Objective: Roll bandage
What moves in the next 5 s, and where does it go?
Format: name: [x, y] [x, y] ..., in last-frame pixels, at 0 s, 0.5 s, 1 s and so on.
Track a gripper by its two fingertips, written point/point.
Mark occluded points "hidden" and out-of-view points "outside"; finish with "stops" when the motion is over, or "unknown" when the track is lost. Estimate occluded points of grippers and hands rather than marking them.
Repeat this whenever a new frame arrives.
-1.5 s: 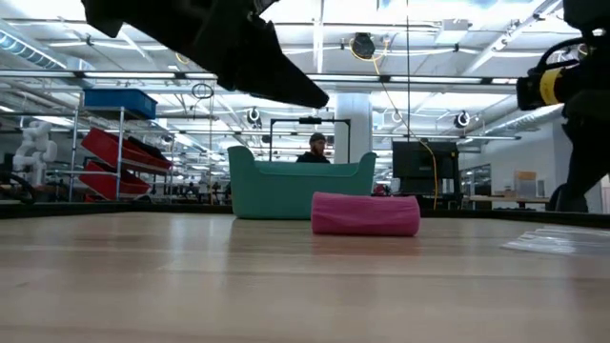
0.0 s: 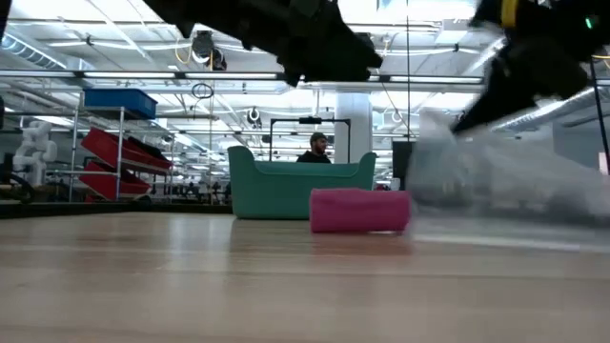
clear plastic zip bag: [515, 181] [480, 157] [446, 133] [437, 130] [397, 137] [380, 141] [379, 152] [388, 153] [399, 152] [408, 142] [404, 129]
robot's left gripper: [369, 77]/[379, 66] [374, 65]/[383, 55] [370, 67]/[377, 62] [374, 58]/[374, 58] [357, 68]/[357, 68] [354, 59]/[354, 59] [351, 75]/[351, 75] [357, 74]/[357, 74] [366, 70]/[366, 70] [376, 54]/[376, 54] [385, 37]/[385, 37]
robot's right gripper: [459, 138]/[459, 138] [397, 40]/[397, 40] [389, 43]/[389, 43] [392, 31]/[392, 30] [446, 52]/[441, 55] [454, 29]/[450, 42] [412, 99]/[416, 94] [386, 127]/[391, 122] [397, 111]/[400, 108] [387, 122]/[399, 107] [394, 82]/[396, 81]

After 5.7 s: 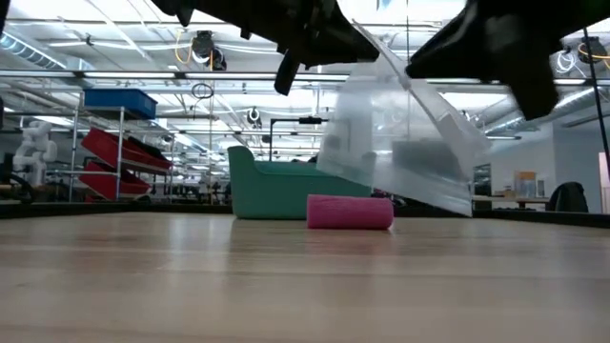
clear plastic zip bag: [402, 131] [412, 111] [381, 121] [390, 116] [395, 107] [408, 101] [408, 92] [376, 103] [362, 108] [355, 112] [341, 124]
robot's left gripper: [376, 54]/[376, 54] [381, 41]/[381, 41] [377, 50]/[377, 50] [376, 51]/[376, 51] [379, 40]/[379, 40] [388, 27]/[388, 27] [376, 31]/[376, 31] [332, 38]/[332, 38] [312, 24]/[312, 24] [310, 66]/[309, 48] [306, 57]/[307, 27]
robot's right gripper: [407, 71]/[408, 65] [446, 102]/[456, 80] [404, 100]/[421, 77] [413, 92]/[428, 80] [402, 112]/[416, 98] [405, 87]/[405, 87] [401, 62]/[401, 62] [427, 65]/[427, 65] [424, 42]/[424, 42] [416, 51]/[416, 51] [411, 82]/[411, 82]

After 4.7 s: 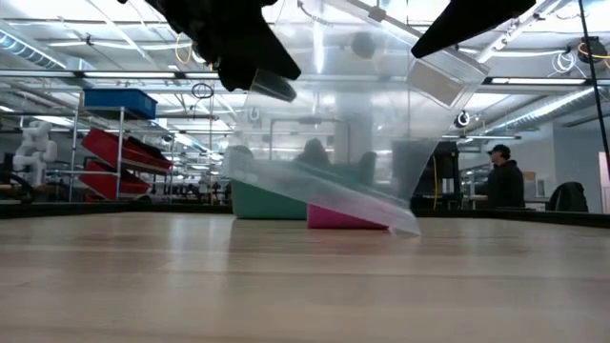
clear plastic zip bag: [353, 113] [334, 131] [315, 150] [312, 150] [317, 151] [315, 152] [307, 153] [304, 154] [313, 151] [324, 150] [331, 155]
robot's left gripper: [295, 96]/[297, 77] [314, 46]/[313, 17] [333, 78]/[336, 67] [336, 72]/[338, 66] [335, 72]/[336, 72] [321, 78]/[321, 78] [312, 87]/[312, 86] [316, 82]/[316, 82] [321, 73]/[321, 73] [312, 73]/[312, 69] [293, 90]/[296, 91]
robot's right gripper: [415, 54]/[415, 54] [404, 95]/[404, 95] [372, 97]/[372, 97] [368, 98]/[368, 98] [368, 96]/[368, 96] [391, 103]/[391, 103] [396, 93]/[396, 92] [358, 63]/[359, 59] [332, 102]/[331, 101] [336, 101]/[336, 101] [341, 104]/[341, 104]

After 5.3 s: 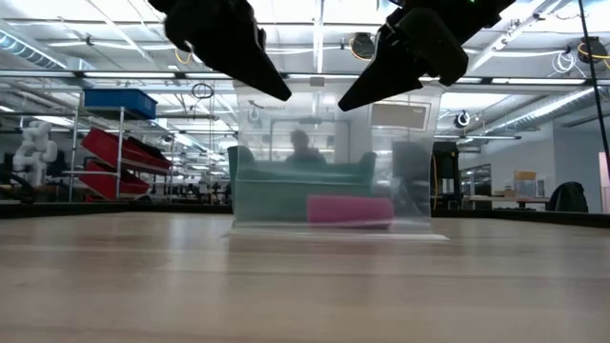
clear plastic zip bag: [335, 157] [341, 157] [346, 156] [351, 155] [348, 156] [346, 158] [342, 159] [337, 160] [335, 161] [338, 160] [343, 164]
robot's left gripper: [291, 95]/[289, 96] [280, 105]/[280, 105] [284, 103]/[284, 103] [288, 99]/[288, 99] [286, 101]/[286, 101] [286, 102]/[286, 102] [283, 105]/[283, 105] [280, 109]/[280, 109] [279, 109]/[279, 109] [285, 104]/[285, 104] [287, 102]/[287, 102]
robot's right gripper: [343, 106]/[343, 106] [342, 106]/[343, 106] [322, 84]/[323, 81] [309, 90]/[310, 89] [310, 90]/[310, 90] [325, 98]/[325, 98] [340, 102]/[340, 102] [373, 115]/[373, 114] [407, 125]/[407, 125] [423, 101]/[421, 100] [410, 59]/[407, 59]

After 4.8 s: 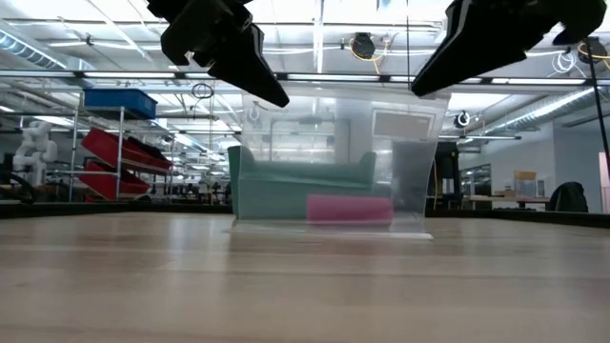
clear plastic zip bag: [338, 160] [351, 171] [356, 172] [360, 171] [363, 170] [356, 172] [352, 174] [345, 172] [343, 165] [341, 146] [337, 145]
robot's left gripper: [286, 102]/[286, 102] [295, 117]/[295, 117] [296, 126]/[296, 126] [298, 123]/[298, 123] [303, 119]/[303, 119] [304, 119]/[304, 119] [308, 115]/[308, 115] [309, 113]/[309, 113] [314, 107]/[314, 107] [331, 85]/[331, 85] [312, 70]/[322, 60]
robot's right gripper: [417, 92]/[415, 90] [352, 37]/[352, 40] [335, 97]/[337, 96] [331, 93]/[333, 93] [331, 93]/[333, 93] [339, 109]/[341, 109] [340, 110]/[341, 110] [341, 111]/[343, 112] [353, 123]/[355, 123] [353, 118]/[353, 118] [361, 120]/[361, 120]

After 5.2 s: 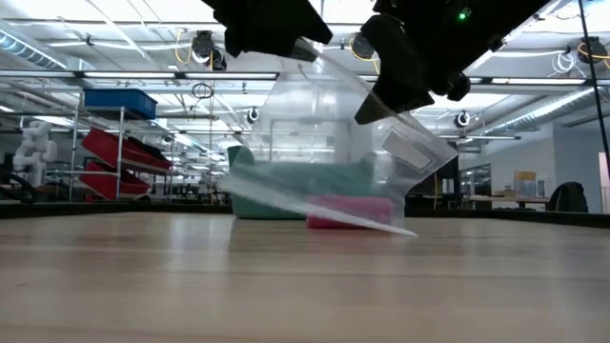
clear plastic zip bag: [335, 144] [338, 159] [343, 160] [350, 165] [357, 170] [364, 174] [367, 174] [369, 173] stops
robot's left gripper: [317, 57]/[330, 40] outside [363, 47]/[356, 57] [373, 77]/[371, 93] [368, 93]/[365, 111] [359, 97]/[357, 113] [352, 102]/[351, 112] [348, 110]/[347, 120] [339, 126]/[339, 126] [335, 130]/[335, 131] [341, 120]/[341, 120]
robot's right gripper: [360, 121]/[360, 121] [362, 134]/[362, 134] [359, 132]/[359, 132] [356, 130]/[356, 130] [353, 127]/[353, 127] [352, 124]/[352, 124] [352, 125]/[352, 125] [346, 119]/[346, 119] [345, 116]/[345, 116] [358, 97]/[358, 97] [363, 96]/[363, 96]

